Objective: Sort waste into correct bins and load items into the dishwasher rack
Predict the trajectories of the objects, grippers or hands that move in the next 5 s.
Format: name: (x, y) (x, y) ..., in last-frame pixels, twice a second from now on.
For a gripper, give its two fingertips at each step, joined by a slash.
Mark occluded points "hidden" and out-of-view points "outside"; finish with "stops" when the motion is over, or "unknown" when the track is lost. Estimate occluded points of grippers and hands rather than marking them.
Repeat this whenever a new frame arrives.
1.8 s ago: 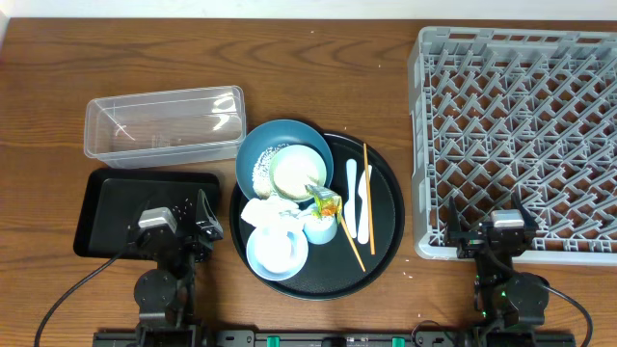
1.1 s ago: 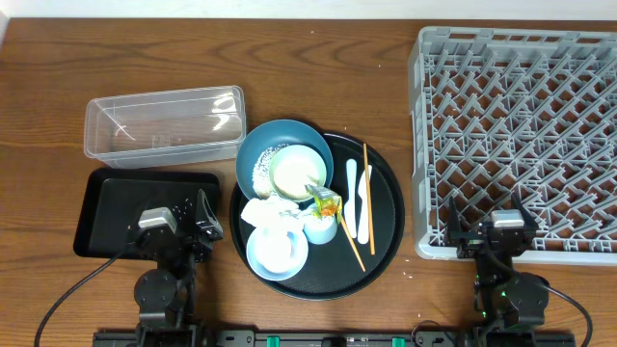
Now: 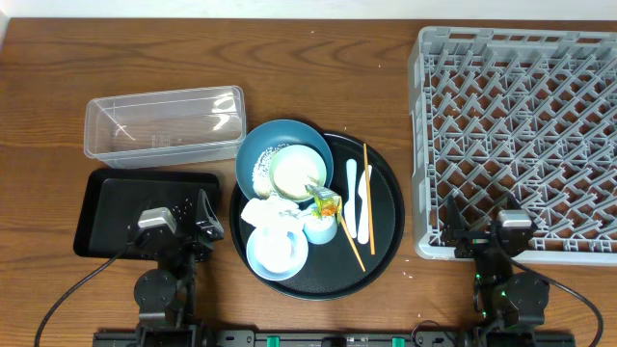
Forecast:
yellow foil wrapper: (325, 200) (325, 200) (325, 200) (325, 200) (325, 200) (326, 201) (329, 199) (332, 187) hidden hidden (219, 123)
robot's left gripper: (153, 203)/(202, 193) (153, 209)/(202, 198) (163, 212)/(214, 201) (195, 187)/(239, 178) (279, 190)/(317, 191) (303, 192)/(337, 202) (316, 191)/(328, 195) (326, 184)/(327, 185) (298, 145)/(299, 145) (171, 110)/(172, 110) (174, 122)/(202, 112)
robot's right gripper: (453, 198)/(506, 197) (464, 201)/(519, 205) (467, 199)/(523, 206) (459, 194)/(513, 200) (459, 194)/(513, 201) (459, 195)/(513, 201) (459, 196)/(513, 203) stops

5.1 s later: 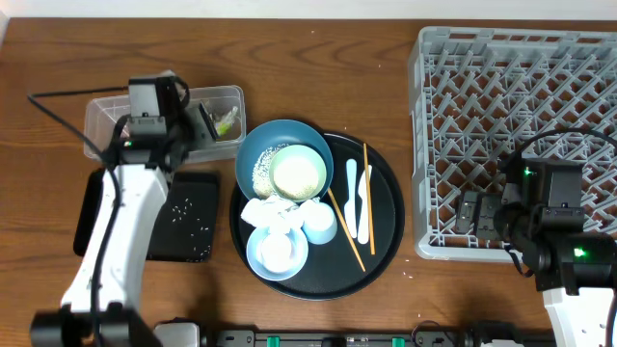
crumpled white napkin: (264, 211) (264, 211) (265, 212) hidden hidden hidden hidden (191, 141) (191, 141) (191, 141) hidden
twisted white tissue: (291, 216) (291, 216) (291, 216) (291, 216) (291, 216) (291, 216) (291, 216) (291, 216) (290, 217) (285, 212) (272, 157)
robot's left gripper: (185, 131)/(213, 122) (248, 208)/(276, 204) (265, 211)/(267, 211) (261, 168)/(262, 168) (201, 108)/(202, 108) (181, 113)/(181, 113) (192, 140)/(225, 123) (255, 206)/(298, 197) (260, 221)/(284, 218) (276, 216)/(277, 216) (257, 158)/(258, 158)

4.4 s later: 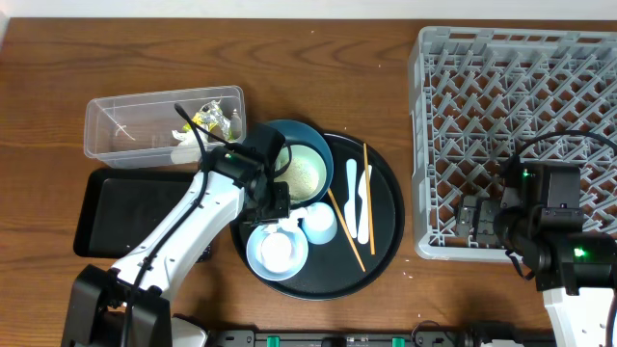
twisted white tissue: (286, 220) (273, 165) (245, 139) (212, 129) (208, 132) (205, 133) stops
black rectangular tray: (147, 215) (147, 215) (147, 215) (147, 215) (147, 215) (150, 216) (157, 218) (164, 221) stops
robot's left gripper: (275, 216)/(276, 216) (266, 172)/(267, 171) (185, 114)/(186, 114) (167, 133)/(200, 120) (170, 186)/(189, 177) (202, 215)/(204, 214) (218, 220)/(219, 219) (207, 224)/(228, 213) (190, 220)/(217, 207) (185, 237)/(215, 223) (182, 236)/(214, 221)
robot's right gripper: (458, 207)/(512, 214) (458, 207)/(512, 214) (458, 207)/(512, 214) (458, 207)/(512, 214) (458, 206)/(512, 212) (458, 206)/(512, 213) (458, 207)/(512, 213) (458, 207)/(512, 214) (446, 207)/(497, 211) (418, 200)/(466, 193) (364, 199)/(401, 189)

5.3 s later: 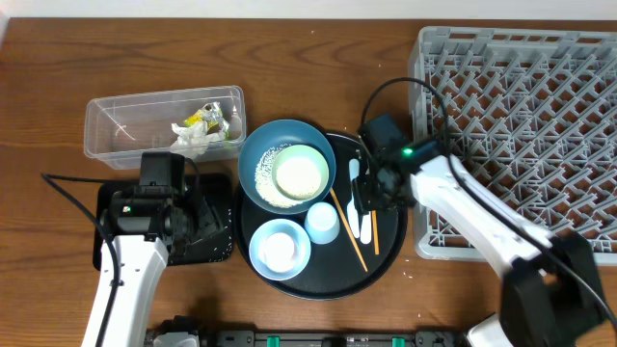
wooden chopstick: (372, 199) (373, 200) (374, 202) (378, 202) (394, 191) (421, 173) (444, 160) (442, 173) (440, 185) stops
white plastic fork: (366, 204) (369, 205) (372, 206) (376, 205) (392, 194) (418, 176) (440, 161) (436, 171) (433, 180) stops
robot's right gripper: (358, 205)/(385, 200) (361, 206)/(378, 204) (374, 207)/(374, 207) (375, 198)/(375, 198) (390, 198)/(390, 198) (427, 172)/(427, 172) (443, 165)/(443, 165) (429, 172)/(449, 171) (410, 152)/(434, 149) (349, 183)/(372, 180) (344, 200)/(364, 199)

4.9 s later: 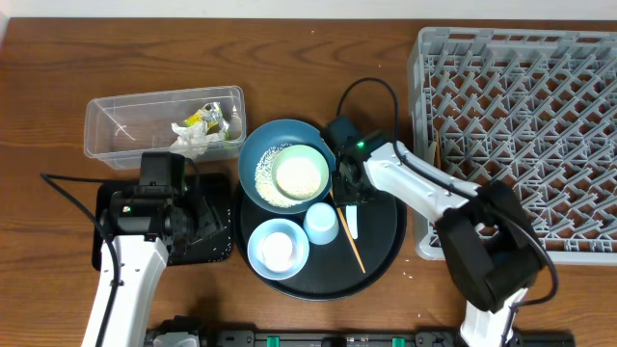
light blue plastic knife: (353, 199) (353, 200) (360, 205) (389, 183) (408, 196) stops
light blue cup: (321, 224) (322, 224) (323, 226) (323, 226) (323, 226) (323, 226) (323, 226) (323, 226) (322, 227) (334, 219) (386, 169)
robot's right gripper: (343, 199)/(364, 198) (355, 197)/(356, 197) (363, 202)/(363, 202) (393, 175)/(393, 175) (451, 171)/(452, 171) (449, 172)/(450, 172) (411, 172)/(421, 171) (328, 207)/(354, 189) (308, 232)/(331, 214) (324, 228)/(341, 216) (392, 164)/(414, 158)

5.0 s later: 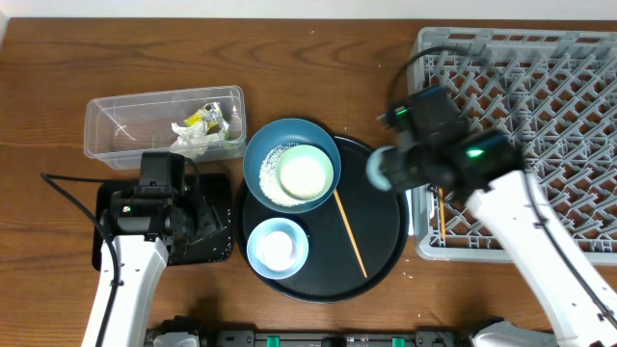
light blue cup: (386, 169) (536, 131) hidden hidden hidden hidden hidden hidden hidden hidden (615, 172)
robot's right gripper: (392, 164)/(414, 158) (557, 131)/(583, 142) outside outside outside outside (604, 162)/(615, 170) outside outside outside outside

